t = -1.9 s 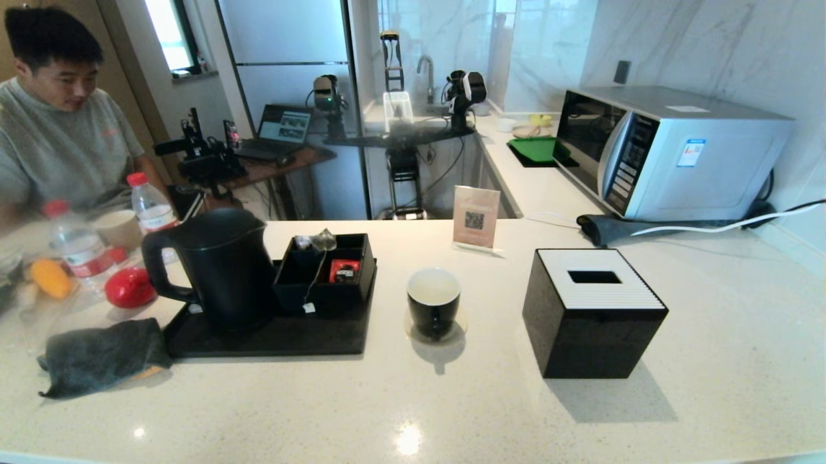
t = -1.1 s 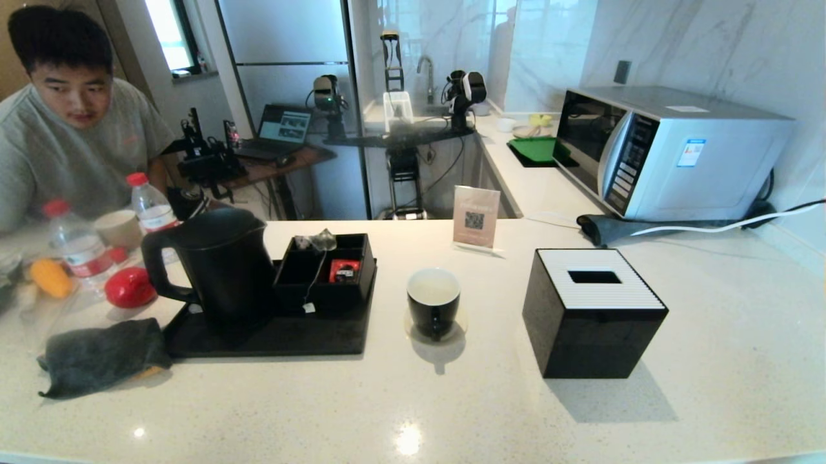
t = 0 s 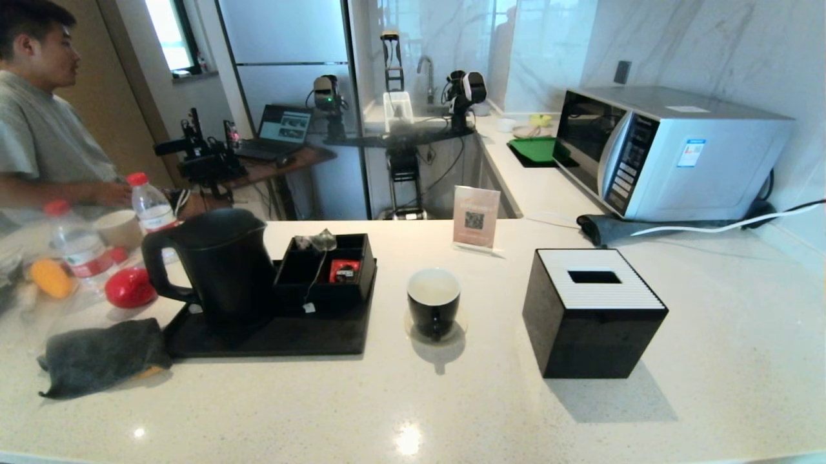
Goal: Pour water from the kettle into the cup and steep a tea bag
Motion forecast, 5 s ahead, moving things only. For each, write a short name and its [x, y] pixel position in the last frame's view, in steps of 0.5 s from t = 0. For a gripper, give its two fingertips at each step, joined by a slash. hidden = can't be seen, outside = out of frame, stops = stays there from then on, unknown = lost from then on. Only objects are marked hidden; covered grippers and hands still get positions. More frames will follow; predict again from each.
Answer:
robot's left gripper: outside outside [22, 249]/[24, 249] [50, 275]/[95, 267] [75, 305]/[138, 293] [87, 286]/[153, 277] [108, 267]/[171, 261] [119, 252]/[180, 249] [119, 242]/[181, 240] [125, 229]/[185, 229] [134, 228]/[192, 228]

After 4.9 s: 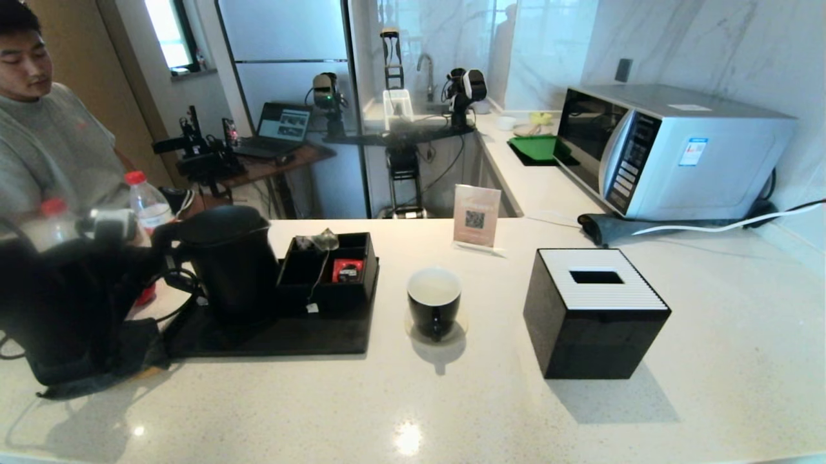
black electric kettle: [227, 264] [227, 264] [224, 263] [220, 261] [214, 259] [200, 253] [186, 243] [181, 237] [183, 241] [217, 253] [257, 267]
robot's left gripper: [132, 227]/[192, 227] [152, 230]/[180, 230] [160, 232]/[173, 232] [155, 227]/[169, 227] [144, 221]/[158, 220] [128, 219]/[143, 218] [107, 210]/[123, 208] [85, 196]/[103, 194] [89, 196]/[107, 193] [148, 197]/[166, 196] [196, 206]/[212, 205]

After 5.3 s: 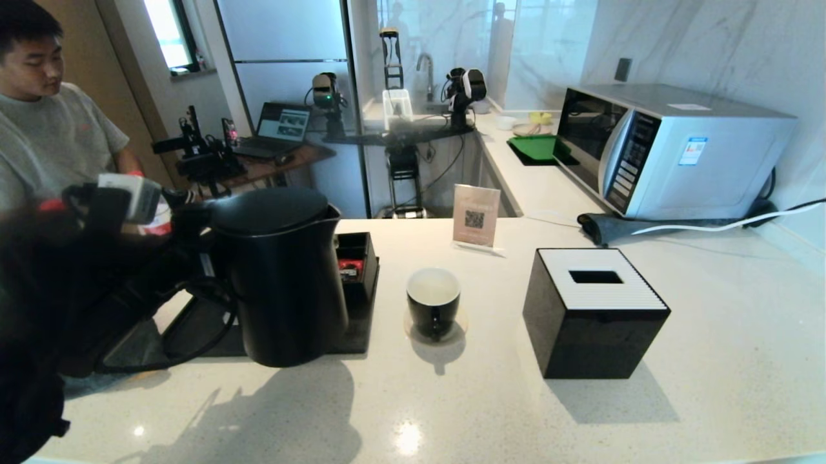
black electric kettle: [277, 275] [293, 271] [312, 278] [318, 288] [318, 291] [318, 298] [316, 301] [318, 299] [322, 297] [326, 297] [331, 297]
robot's left gripper: [202, 213]/[219, 214] [214, 209]/[231, 210] [232, 218]/[250, 219] [238, 224]/[256, 226] [241, 225]/[259, 227] [242, 233]/[260, 235] [244, 236]/[262, 239] [247, 232]/[264, 235] [260, 225]/[277, 229] [273, 229]/[290, 234] [276, 230]/[291, 235]

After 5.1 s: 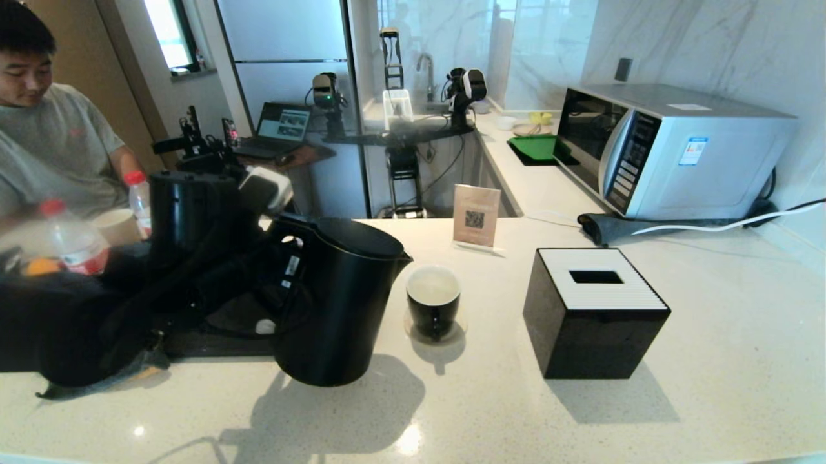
black electric kettle: [332, 296] [330, 298] [335, 294] [339, 290] [340, 287] [338, 285] [339, 284] [342, 282] stops
robot's left gripper: [275, 227]/[291, 233] [277, 226]/[292, 232] [282, 221]/[297, 228] [289, 214]/[304, 221] [292, 214]/[306, 221] [290, 212]/[305, 220] [293, 212]/[307, 220] [295, 208]/[308, 216] [298, 207]/[312, 215] stops

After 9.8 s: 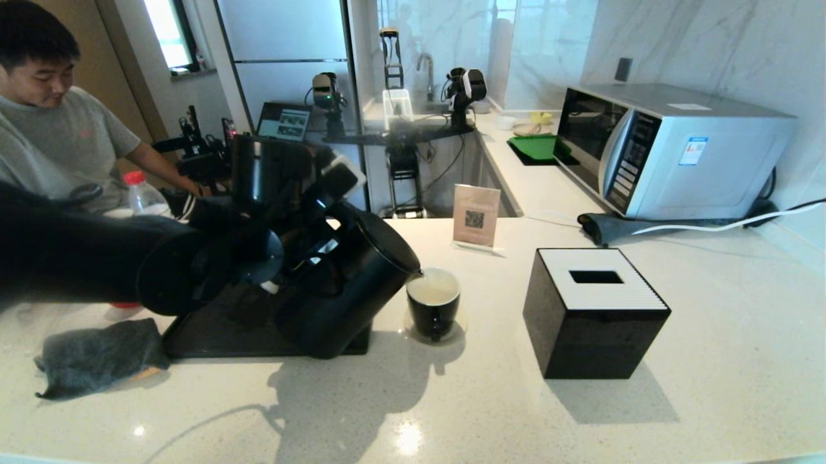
black electric kettle: [342, 278] [341, 281] [341, 282] [344, 279] [353, 273] [339, 259] [288, 234] [211, 217] [171, 223] [185, 249] [204, 272]
robot's left gripper: [307, 197]/[319, 208] [308, 198]/[320, 209] [308, 199]/[320, 210] [309, 198]/[322, 209] [304, 200]/[318, 209] [274, 187]/[291, 193] [206, 173]/[227, 176] [96, 159]/[121, 159] [48, 184]/[74, 181] [90, 224]/[110, 219] [117, 252]/[135, 247]

